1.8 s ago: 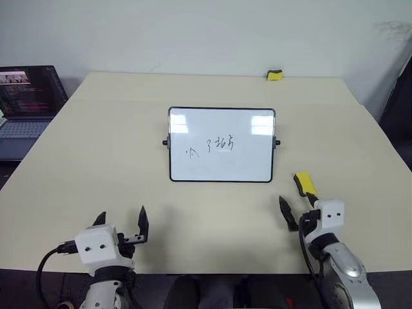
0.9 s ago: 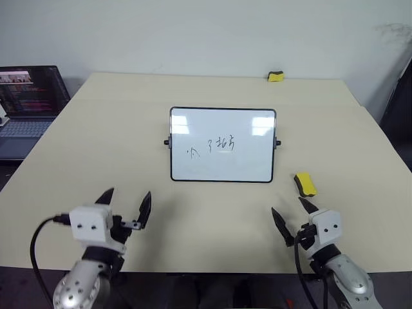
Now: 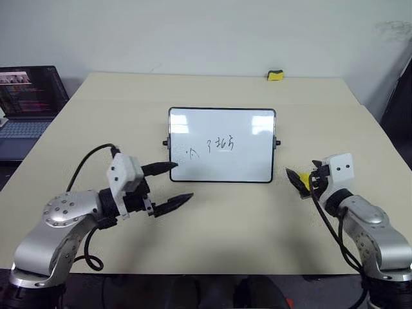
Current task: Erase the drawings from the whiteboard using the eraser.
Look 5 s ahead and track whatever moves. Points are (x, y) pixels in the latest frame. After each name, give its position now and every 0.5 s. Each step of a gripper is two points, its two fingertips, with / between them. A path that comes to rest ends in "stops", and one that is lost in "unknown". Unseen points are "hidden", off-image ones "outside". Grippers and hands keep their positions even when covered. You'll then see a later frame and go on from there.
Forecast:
yellow and black eraser: (305, 184) (305, 184) (305, 184) (305, 184) (306, 184) (294, 167) (257, 130) (239, 134) (232, 151) (225, 141) (217, 134)
left gripper: (178, 164)/(194, 193) (199, 170)/(211, 203) (202, 172)/(213, 205) (203, 173)/(214, 206) (196, 170)/(210, 200) (178, 161)/(198, 183) (166, 149)/(190, 167) (171, 151)/(195, 167) (173, 153)/(195, 169) (164, 158)/(187, 173) (160, 161)/(184, 176)
right gripper: (286, 169)/(312, 160) (291, 173)/(315, 164) (290, 174)/(314, 166) (291, 175)/(310, 171) (294, 176)/(309, 173) (281, 161)/(297, 157) (243, 127)/(258, 120) (227, 134)/(238, 124) (222, 153)/(229, 143) (215, 142)/(222, 131) (207, 137)/(214, 126)

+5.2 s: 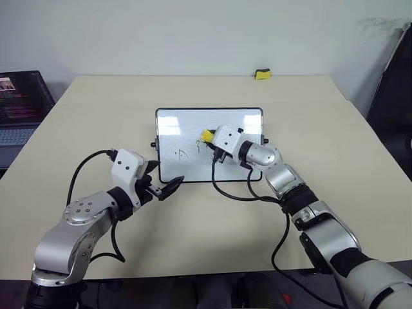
yellow and black eraser: (213, 138) (216, 158) (232, 146) (252, 191) (245, 191) (218, 153) (202, 137) (207, 161) (199, 131) (202, 149) (209, 142)
left gripper: (160, 162)/(184, 176) (160, 162)/(184, 176) (155, 166)/(180, 180) (138, 165)/(165, 178) (131, 169)/(160, 179) (131, 171)/(159, 181) (142, 163)/(169, 176) (147, 165)/(173, 178) (151, 164)/(176, 178) (151, 166)/(176, 180) (147, 167)/(173, 180)
right gripper: (204, 142)/(210, 130) (206, 162)/(210, 150) (216, 147)/(229, 137) (237, 192)/(248, 183) (229, 192)/(240, 182) (206, 156)/(215, 144) (194, 141)/(198, 129) (199, 166)/(200, 153) (190, 135)/(195, 121) (194, 154)/(196, 142) (196, 145)/(205, 133)

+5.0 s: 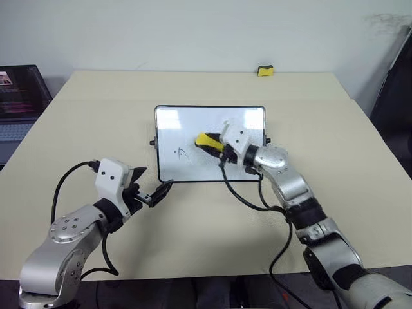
yellow and black eraser: (209, 142) (213, 161) (204, 157) (184, 127) (181, 151) (185, 156) (175, 152) (177, 151) (178, 138) (178, 146) (178, 154)
left gripper: (147, 167)/(173, 180) (135, 169)/(163, 180) (129, 170)/(157, 180) (132, 171)/(159, 181) (134, 171)/(161, 182) (134, 171)/(161, 182) (136, 172)/(163, 183) stops
right gripper: (196, 145)/(205, 133) (200, 164)/(208, 151) (192, 161)/(199, 148) (174, 130)/(181, 118) (173, 156)/(175, 143) (176, 161)/(179, 148) (168, 157)/(169, 144) (170, 156)/(172, 144) (169, 142)/(173, 130) (170, 151)/(172, 138) (170, 159)/(171, 146)

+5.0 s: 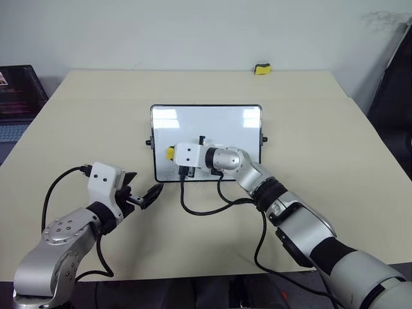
yellow and black eraser: (178, 154) (177, 146) (189, 152) (218, 151) (256, 162) (285, 178) (294, 183) (290, 184) stops
left gripper: (137, 173)/(164, 183) (138, 172)/(164, 183) (142, 170)/(168, 182) (152, 166)/(178, 181) (178, 159)/(197, 180) (220, 179)/(226, 210) (238, 186)/(239, 220) (211, 178)/(220, 205) (145, 158)/(173, 167) (103, 174)/(138, 173) (106, 191)/(142, 186)
right gripper: (170, 159)/(171, 146) (169, 151)/(172, 139) (180, 156)/(183, 144) (206, 155)/(214, 143) (243, 163)/(255, 153) (275, 173)/(289, 167) (286, 175)/(301, 171) (277, 167)/(305, 161) (269, 147)/(297, 142) (290, 150)/(317, 149) (288, 168)/(313, 164)

